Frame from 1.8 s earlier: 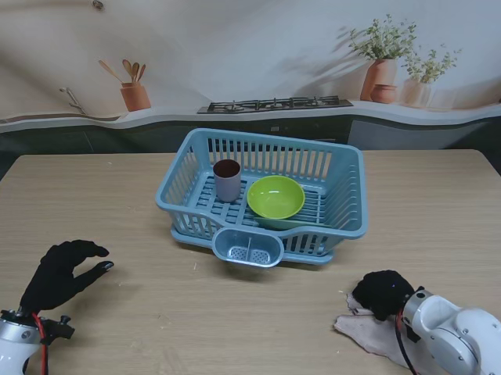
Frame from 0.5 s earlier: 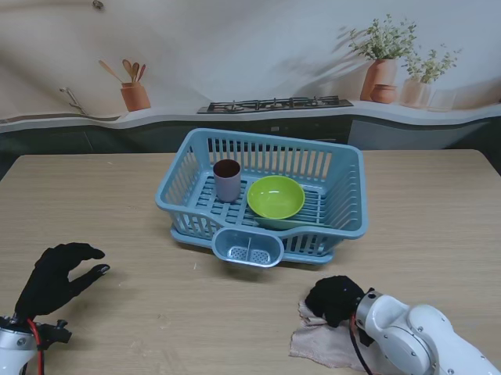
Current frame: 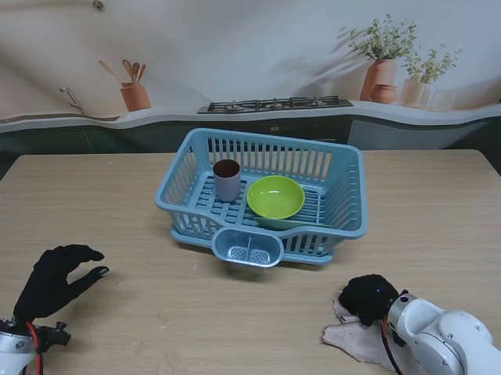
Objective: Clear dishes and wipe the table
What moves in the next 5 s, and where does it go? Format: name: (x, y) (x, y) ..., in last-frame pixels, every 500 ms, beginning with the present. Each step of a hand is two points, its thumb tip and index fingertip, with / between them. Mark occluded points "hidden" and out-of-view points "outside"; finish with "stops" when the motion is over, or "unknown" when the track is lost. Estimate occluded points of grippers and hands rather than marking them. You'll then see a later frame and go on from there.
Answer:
pale pink cloth: (377, 337) (328, 336) (347, 335) (364, 333) (352, 331) (326, 332) (349, 333) (356, 330) (316, 331) (289, 342) (284, 342)
right black-gloved robot hand: (366, 323)/(344, 306) (315, 326)/(293, 310) (336, 323)/(314, 307) (353, 321)/(331, 305) (339, 320)/(317, 304) (313, 322)/(292, 307) (338, 322)/(317, 306) (344, 318)/(323, 302) (302, 316)/(285, 306) (276, 324)/(259, 312) (273, 333)/(252, 308)

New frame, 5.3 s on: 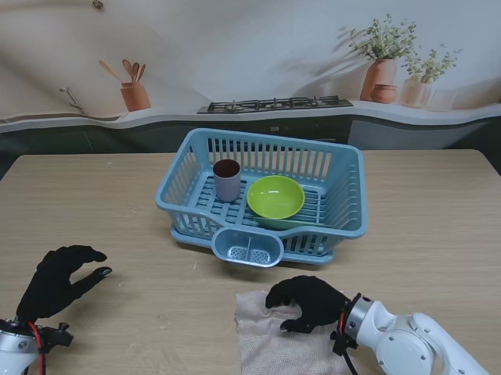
pale pink cloth: (290, 340) (301, 333) (311, 325) (313, 323) stops
left black-gloved robot hand: (111, 270)/(106, 258) (112, 269)/(108, 257) (113, 269)/(109, 257) (115, 269)/(110, 257) (118, 268)/(113, 256) (121, 268)/(116, 257) (127, 269)/(121, 259) (143, 277)/(137, 266) (154, 280)/(150, 270) (183, 288)/(181, 276) (211, 296)/(210, 282)
right black-gloved robot hand: (282, 327)/(268, 305) (298, 324)/(284, 300) (314, 320)/(301, 294) (316, 318)/(302, 288) (316, 313)/(305, 282) (318, 310)/(309, 281) (325, 305)/(320, 281) (348, 289)/(345, 267) (362, 280)/(360, 257) (366, 277)/(365, 253) (370, 275)/(369, 250)

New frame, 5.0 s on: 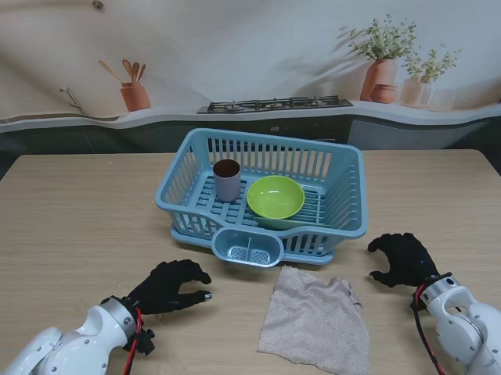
pale pink cloth: (315, 322) (315, 322) (315, 322) (315, 322) (315, 322) (315, 322) (314, 322) (307, 322) (285, 320) (280, 319) (280, 319)
left black-gloved robot hand: (211, 296)/(210, 282) (238, 307)/(238, 291) (255, 315)/(258, 297) (270, 326)/(277, 308) (286, 337)/(295, 318) (292, 333)/(304, 314) (295, 333)/(308, 315) (283, 335)/(295, 324) (253, 325)/(266, 314) (254, 327)/(272, 312) (256, 328)/(273, 316)
right black-gloved robot hand: (370, 275)/(369, 250) (369, 276)/(368, 251) (364, 283)/(363, 257) (363, 284)/(362, 258) (363, 284)/(361, 259) (362, 284)/(361, 259) (362, 284)/(361, 259) (361, 282)/(362, 258) stops

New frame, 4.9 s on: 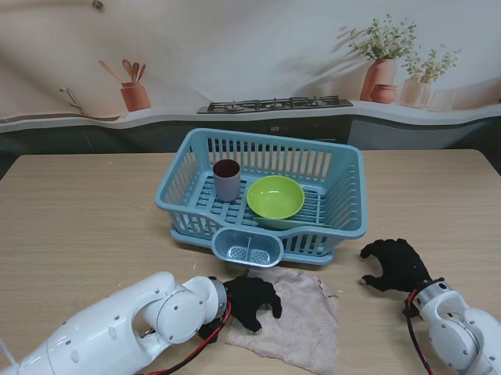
pale pink cloth: (285, 319) (253, 322) (223, 309) (199, 297) (191, 290) (186, 288) (167, 284) (152, 283) (169, 289) (182, 292) (150, 283)
left black-gloved robot hand: (259, 329)/(277, 316) (238, 323)/(254, 311) (207, 312)/(220, 300) (184, 303)/(196, 289) (179, 301)/(192, 283) (177, 301)/(190, 283) (153, 297)/(164, 282) (139, 295)/(150, 279) (167, 298)/(178, 284) (178, 302)/(189, 289) (126, 302)/(135, 284)
right black-gloved robot hand: (362, 280)/(362, 256) (362, 278)/(362, 255) (362, 277)/(363, 254) (362, 277)/(363, 254) (362, 277)/(362, 254) (362, 276)/(362, 254) (362, 276)/(362, 254) (362, 276)/(362, 253) (363, 272)/(363, 250) (363, 268)/(365, 245) (363, 268)/(365, 245)

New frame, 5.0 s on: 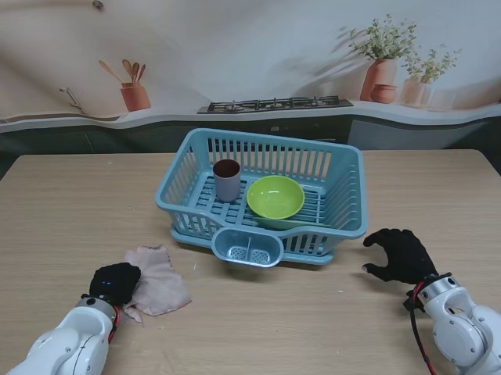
pale pink cloth: (150, 283) (157, 290) (182, 296) (168, 291) (135, 284) (145, 289) (156, 293) (167, 298) (148, 293) (149, 292) (166, 295)
left black-gloved robot hand: (126, 302)/(135, 284) (144, 305)/(154, 289) (185, 307)/(195, 293) (149, 304)/(160, 288) (111, 302)/(121, 284) (126, 304)/(135, 287) (140, 306)/(150, 290) (154, 309)/(164, 293) (131, 309)/(140, 291) (138, 308)/(147, 291) (167, 306)/(177, 291)

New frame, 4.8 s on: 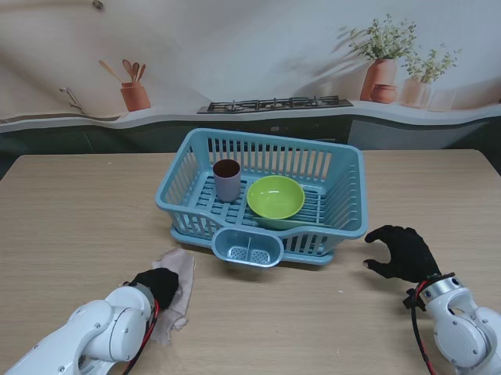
pale pink cloth: (164, 295) (170, 295) (138, 286) (129, 285) (149, 286) (153, 288) (119, 284) (126, 285) (151, 290) (133, 287) (108, 283)
left black-gloved robot hand: (164, 307)/(174, 291) (171, 305)/(180, 290) (124, 303)/(133, 285) (116, 306)/(125, 288) (143, 306)/(153, 290) (143, 305)/(153, 288) (102, 303)/(112, 285) (118, 305)/(127, 289) (153, 306)/(164, 290) (126, 304)/(137, 287) (90, 303)/(100, 284)

